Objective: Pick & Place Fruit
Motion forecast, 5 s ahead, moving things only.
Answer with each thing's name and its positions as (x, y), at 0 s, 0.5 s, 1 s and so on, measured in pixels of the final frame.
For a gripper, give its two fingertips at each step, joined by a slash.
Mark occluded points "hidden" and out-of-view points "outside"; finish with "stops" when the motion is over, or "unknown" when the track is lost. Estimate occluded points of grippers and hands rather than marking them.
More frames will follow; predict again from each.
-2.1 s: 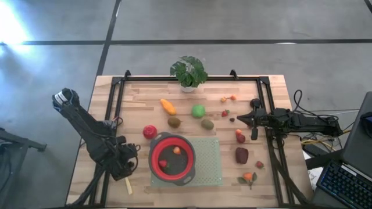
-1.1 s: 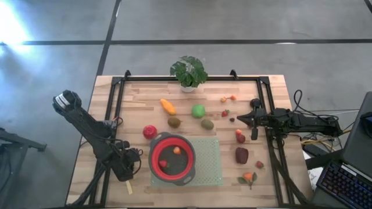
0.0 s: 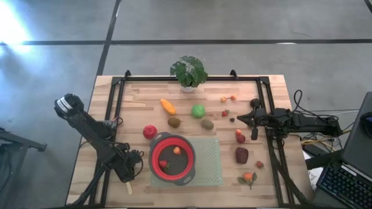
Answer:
dark blackberry: hidden hidden hidden hidden hidden (140, 153) (144, 152) (150, 152) hidden hidden hidden
robot's left gripper: (132, 162)/(133, 169) (133, 161)/(134, 166) (135, 160)/(136, 164) (134, 159)/(134, 164) (136, 157)/(137, 162) (142, 150)/(142, 155) (147, 149)/(147, 155) (155, 149)/(154, 155) (171, 155)/(169, 161) (174, 158)/(172, 164) (171, 156)/(169, 161)

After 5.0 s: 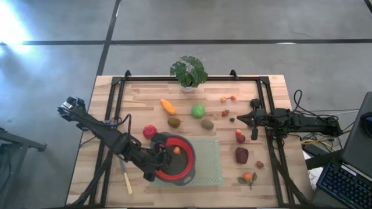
robot's left gripper: (171, 156)/(169, 161) (172, 153)/(171, 162) (171, 150)/(168, 160) (155, 127)/(157, 137) (147, 115)/(151, 125) (144, 105)/(148, 114) (146, 102)/(151, 111) (145, 100)/(153, 113) (146, 103)/(156, 119) (136, 103)/(145, 117) (135, 110)/(144, 122)

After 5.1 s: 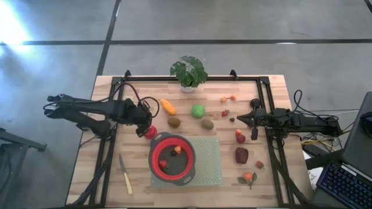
red pomegranate: (150, 132) (150, 132) (151, 132) (152, 131) (153, 128) (152, 120) (152, 113) (160, 130) (167, 145) (171, 153) (172, 154)
robot's left gripper: (137, 112)/(144, 125) (142, 122)/(147, 135) (144, 124)/(149, 137) (148, 126)/(152, 138) (149, 126)/(152, 138) (145, 119)/(150, 130) (148, 107)/(154, 119) (159, 124)/(160, 138) (167, 143)/(166, 158) (170, 146)/(169, 161) (171, 146)/(170, 161)

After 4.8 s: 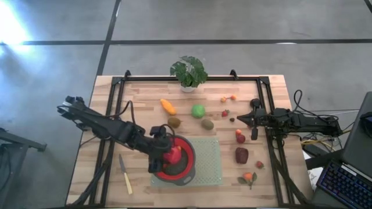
red pomegranate: (172, 154) (172, 154) (172, 154) (172, 153) (172, 155) (173, 156) (175, 160) stops
robot's left gripper: (171, 146)/(170, 161) (171, 145)/(170, 162) (172, 144)/(170, 162) (171, 143)/(169, 161) (171, 145)/(169, 162) (172, 145)/(170, 163) (174, 138)/(172, 157) (175, 113)/(178, 134) (159, 87)/(166, 104) (152, 87)/(159, 102) (148, 95)/(154, 108)

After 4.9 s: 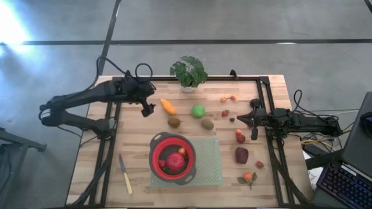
robot's left gripper: (149, 92)/(155, 106) (149, 100)/(156, 113) (150, 105)/(155, 118) (155, 109)/(157, 122) (162, 104)/(162, 119) (170, 103)/(170, 118) (174, 105)/(174, 119) (176, 109)/(174, 123) (175, 112)/(171, 126) (175, 114)/(171, 128) (179, 117)/(174, 130)

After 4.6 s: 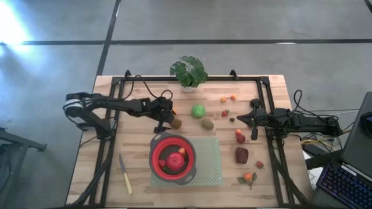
brown pear: (176, 124) (176, 124) (176, 124) (175, 123) (174, 120) (169, 117) (168, 124) (168, 142) (170, 149) (176, 147) (176, 146)
robot's left gripper: (175, 115)/(171, 129) (178, 118)/(173, 131) (179, 118)/(175, 130) (178, 119)/(176, 127) (177, 116)/(175, 124) (172, 113)/(170, 123) (172, 117)/(169, 128) (173, 139)/(167, 150) (177, 152)/(170, 162) (179, 141)/(175, 152) (179, 138)/(176, 150)
robot's right gripper: (236, 118)/(236, 118) (236, 118)/(236, 118) (236, 118)/(236, 118) (236, 118)/(236, 118) (236, 118)/(236, 118) (236, 118)/(236, 118) (240, 106)/(241, 106) stops

